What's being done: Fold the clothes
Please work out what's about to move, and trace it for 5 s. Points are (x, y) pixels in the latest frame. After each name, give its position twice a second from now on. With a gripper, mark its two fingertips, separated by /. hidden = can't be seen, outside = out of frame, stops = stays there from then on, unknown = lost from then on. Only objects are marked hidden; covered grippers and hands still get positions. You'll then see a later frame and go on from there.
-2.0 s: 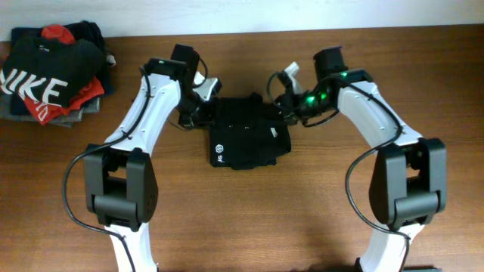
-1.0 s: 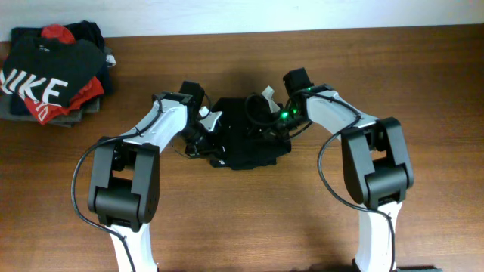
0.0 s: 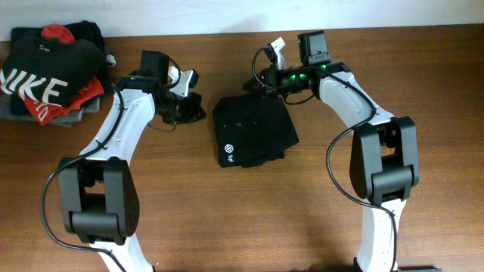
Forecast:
robot's left gripper: (204, 115)/(204, 115) (202, 114)/(203, 114) (185, 121)/(190, 120) (183, 123)/(189, 122) (182, 123)/(189, 122) (182, 124)/(189, 122) (182, 124)/(189, 122) (182, 124)/(189, 123) stops
robot's right gripper: (244, 87)/(244, 87) (219, 103)/(219, 103) (220, 117)/(220, 117) (218, 98)/(218, 98) (227, 133)/(227, 133) (228, 141)/(228, 141) (216, 106)/(217, 106) (216, 130)/(216, 130) (221, 87)/(222, 88) (224, 94)/(224, 94) (217, 113)/(217, 113)

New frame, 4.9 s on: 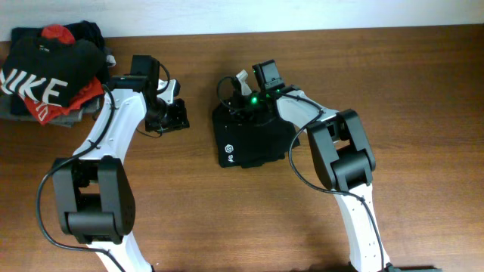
robot's right gripper: (216, 114)/(216, 114) (230, 80)/(230, 80) (249, 103)/(249, 103) (253, 111)/(253, 111) (260, 98)/(260, 98) (230, 142)/(230, 142) (230, 148)/(230, 148) (255, 122)/(255, 122) (261, 150)/(261, 150) (269, 134)/(269, 134) (240, 119)/(241, 119)

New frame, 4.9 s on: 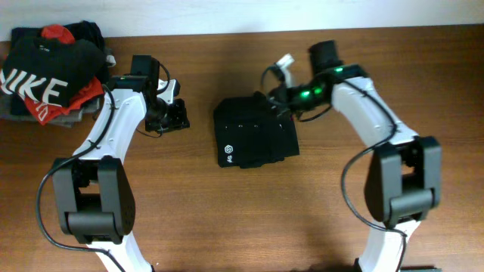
black shirt with small white logo: (256, 131) (256, 131) (256, 131) (257, 131) (257, 131) (259, 131) (263, 131) (269, 130) (270, 130) (247, 111) (219, 87)
robot's left gripper: (179, 127)/(188, 124) (179, 127)/(188, 125) (177, 128)/(189, 125) (181, 128)/(207, 123) (204, 129)/(227, 125) (213, 130)/(234, 125) (226, 130)/(245, 124) (239, 127)/(249, 122) (243, 125)/(245, 125) (238, 110)/(240, 110) (196, 79)/(199, 79)
robot's right gripper: (252, 112)/(252, 112) (223, 136)/(224, 136) (230, 133)/(231, 133) (270, 76)/(292, 80) (337, 85)/(368, 97) (375, 88)/(406, 106) (375, 88)/(406, 106) (375, 88)/(406, 106) (373, 91)/(403, 109) (366, 93)/(396, 110) (364, 93)/(394, 110)

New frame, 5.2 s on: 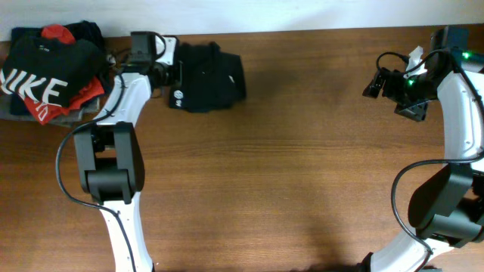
black shirt with small white logo: (207, 77) (169, 63) (131, 50) (114, 49) (104, 38) (90, 40) (79, 42) (68, 44) (59, 47) (56, 52) (54, 58)
robot's left gripper: (179, 70)/(182, 70) (139, 45)/(143, 45) (106, 41)/(110, 41) (93, 38)/(97, 38) (82, 24)/(87, 24) (64, 29)/(69, 28) (52, 32)/(57, 31) (37, 35)/(41, 33) (24, 42)/(28, 40) outside/(34, 63) outside/(21, 59)

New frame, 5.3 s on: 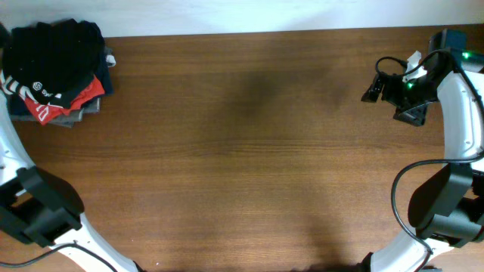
robot's left gripper: outside outside (34, 61)/(34, 61) (16, 4)/(16, 4) (56, 48)/(59, 47) (43, 47)/(64, 41) (1, 14)/(53, 5) (66, 53)/(110, 61) (74, 121)/(125, 125) (106, 149)/(147, 151) (115, 152)/(151, 151)
robot's right gripper: (363, 99)/(393, 116) (363, 99)/(393, 116) (362, 101)/(393, 118) (362, 101)/(393, 118) (362, 101)/(393, 118) (360, 102)/(389, 120) (350, 110)/(378, 128) (356, 124)/(390, 133) (366, 172)/(410, 175) (367, 194)/(410, 200) (374, 186)/(418, 194)

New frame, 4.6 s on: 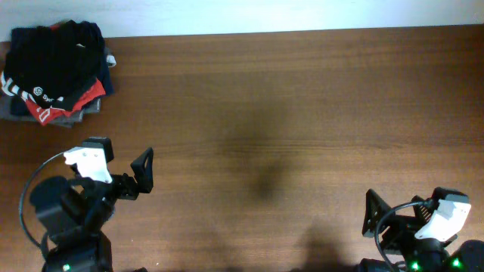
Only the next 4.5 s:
robot's left gripper: (109, 151)/(149, 153) (116, 152)/(152, 151) (121, 154)/(154, 151) stops
robot's right gripper: (371, 190)/(414, 196) (374, 186)/(417, 194) (374, 186)/(418, 195) (374, 186)/(417, 195) (374, 187)/(418, 195) (362, 173)/(405, 172) (343, 163)/(382, 158) (337, 165)/(375, 160) stops

